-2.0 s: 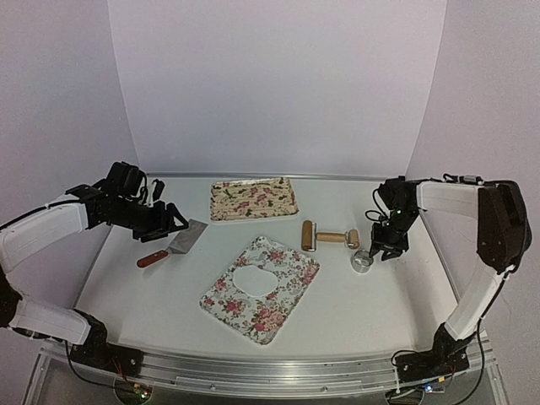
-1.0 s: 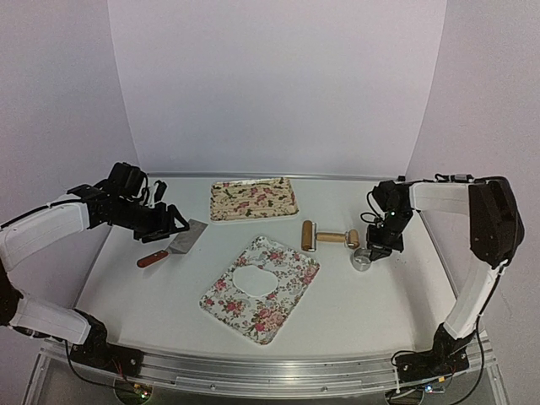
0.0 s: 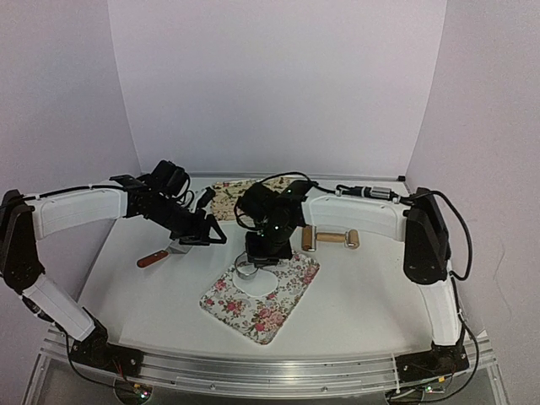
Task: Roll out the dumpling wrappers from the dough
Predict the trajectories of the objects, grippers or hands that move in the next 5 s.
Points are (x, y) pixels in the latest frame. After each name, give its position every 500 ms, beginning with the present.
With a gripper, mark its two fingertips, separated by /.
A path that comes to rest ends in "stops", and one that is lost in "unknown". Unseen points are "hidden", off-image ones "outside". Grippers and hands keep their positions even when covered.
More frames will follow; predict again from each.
round metal cutter: (246, 266) (249, 272) (253, 277) (254, 280) stops
left gripper: (226, 240)/(224, 243) (227, 245)/(224, 248) (228, 248)/(225, 252) (227, 250)/(225, 253) (232, 260)/(229, 264) (237, 268)/(234, 272) (242, 271)/(238, 275) (246, 274)/(243, 278) stops
right gripper: (252, 262)/(256, 267) (255, 266)/(259, 271) (259, 271)/(264, 276) (260, 274)/(265, 279) stops

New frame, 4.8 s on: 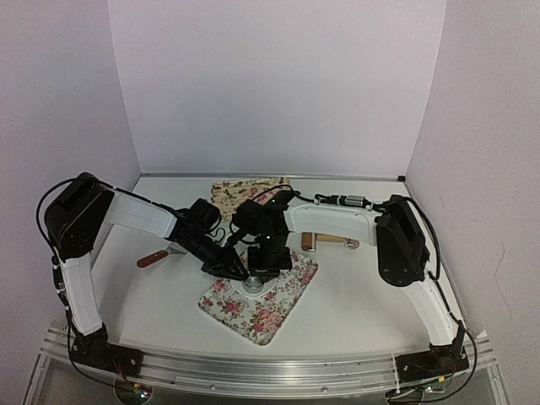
left gripper: (248, 275)/(245, 279) (247, 276)/(244, 280) (247, 276)/(244, 281) (247, 277)/(244, 281) (247, 277)/(243, 281) (246, 276)/(242, 280) (243, 255)/(239, 259) (237, 257)/(234, 262) (234, 266)/(229, 271) (238, 274)/(228, 278) (240, 275)/(236, 278)

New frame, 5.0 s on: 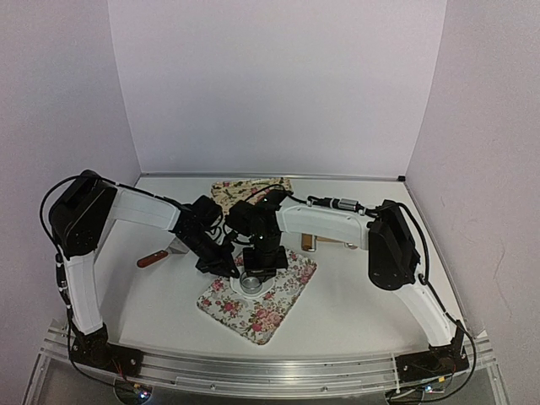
flat white dough sheet: (251, 281) (254, 279) (255, 277) (257, 275) (258, 272) (258, 274) (266, 273) (278, 262) (275, 253) (269, 256) (269, 256)
left gripper: (240, 275)/(236, 278) (243, 263)/(240, 266) (243, 262)/(240, 265) (243, 261)/(240, 264) (245, 261)/(242, 264) (247, 262)/(244, 265) (255, 258)/(252, 262) (271, 247)/(268, 251) (270, 238)/(263, 243) (258, 242)/(241, 249) (241, 238)/(220, 245)
right gripper: (256, 276)/(262, 282) (257, 276)/(263, 282) (260, 278)/(269, 281) (262, 279)/(276, 280) (265, 276)/(284, 276) (262, 278)/(279, 276) (263, 274)/(275, 272) (284, 262)/(290, 261) (287, 260)/(294, 260) (280, 260)/(288, 260) (270, 266)/(277, 269)

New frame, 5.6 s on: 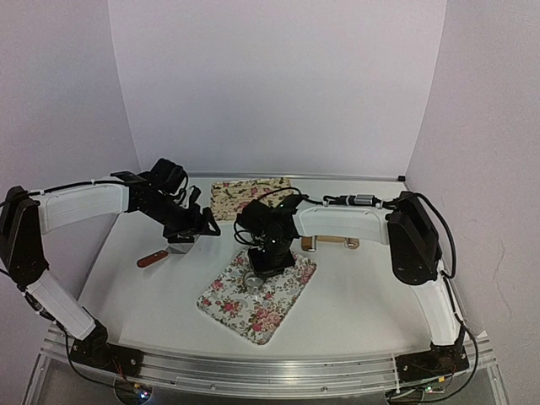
round metal cutter: (254, 281) (247, 284) (243, 287) (244, 289) (256, 285) (288, 276) (320, 266) (344, 268) (358, 273) stops
small white dough disc: (254, 283) (247, 287) (243, 290) (244, 291) (249, 293) (261, 295) (273, 298) stops
left gripper: (220, 233)/(193, 241) (234, 251)/(209, 260) (240, 272)/(217, 279) (241, 286)/(219, 292) (238, 282)/(213, 288) (218, 256)/(190, 265) (198, 230)/(168, 242) (178, 232)/(149, 247) (163, 244)/(137, 260) (161, 250)/(139, 268) (157, 257)/(145, 276)
right gripper: (256, 274)/(263, 279) (252, 279)/(257, 282) (246, 283)/(251, 287) (243, 286)/(248, 289) (254, 282)/(259, 286) (288, 271)/(294, 275) (323, 260)/(328, 264) (348, 262)/(353, 267) (363, 267)/(369, 273) (357, 266)/(370, 273) (352, 251)/(372, 259)

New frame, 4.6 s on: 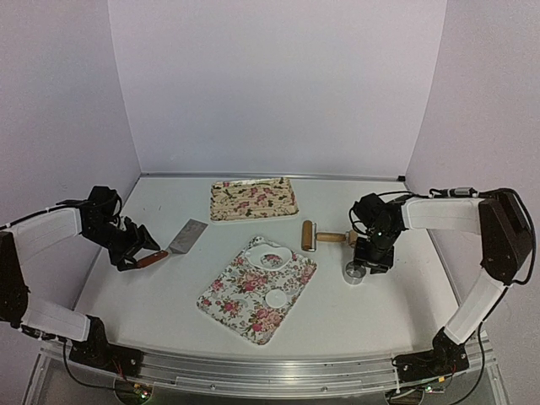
metal spatula with wooden handle: (176, 242) (176, 242) (177, 240) (174, 224) (190, 212) (238, 228) (263, 233) (267, 232) (257, 228) stops
left gripper: (159, 249)/(138, 267) (157, 258)/(146, 277) (156, 253)/(149, 266) (150, 236)/(145, 246) (154, 223)/(150, 232) (181, 234)/(177, 243) (196, 236)/(193, 246) (200, 232)/(198, 244) (201, 214)/(200, 234) (203, 216)/(201, 234) (205, 219)/(201, 234)
right gripper: (356, 266)/(371, 273) (352, 247)/(372, 256) (351, 236)/(372, 246) (349, 225)/(371, 234) (335, 217)/(358, 227) (313, 215)/(332, 231) (310, 221)/(318, 239) (307, 229)/(308, 234) (301, 226)/(304, 231) stops

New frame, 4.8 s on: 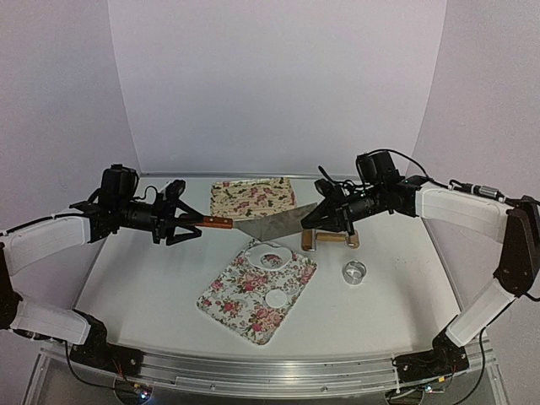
flat white dough sheet: (269, 256) (269, 256) (269, 256) (269, 256) (269, 256) (269, 256) (269, 256) (269, 256) (259, 264) (248, 273) (243, 273)
small white dough disc: (276, 299) (276, 299) (276, 299) (276, 299) (276, 299) (276, 299) (276, 299) (276, 299) (281, 303) (285, 306) (280, 306)
white floral tray: (256, 290) (256, 290) (256, 290) (256, 290) (256, 290) (256, 290) (256, 290) (256, 290) (260, 298) (262, 306) (257, 307)
metal spatula with wooden handle: (257, 224) (256, 229) (256, 231) (256, 229) (255, 236) (237, 253) (217, 269) (206, 280) (209, 278) (216, 282) (219, 288)
left gripper: (203, 218)/(202, 234) (206, 220)/(201, 235) (208, 223)/(202, 235) (208, 224)/(204, 233) (207, 228)/(203, 237) (193, 237)/(188, 245) (180, 247)/(174, 253) (173, 255)/(166, 261) (175, 252)/(168, 258) (180, 256)/(172, 262) (183, 260)/(175, 267)
right gripper: (300, 223)/(303, 228) (298, 227)/(301, 232) (297, 229)/(300, 234) (297, 229)/(300, 234) (295, 228)/(307, 242) (298, 255)/(316, 265) (301, 281)/(319, 285) (299, 284)/(310, 287) (300, 284)/(306, 285) (297, 282)/(301, 283) (292, 282)/(296, 284)

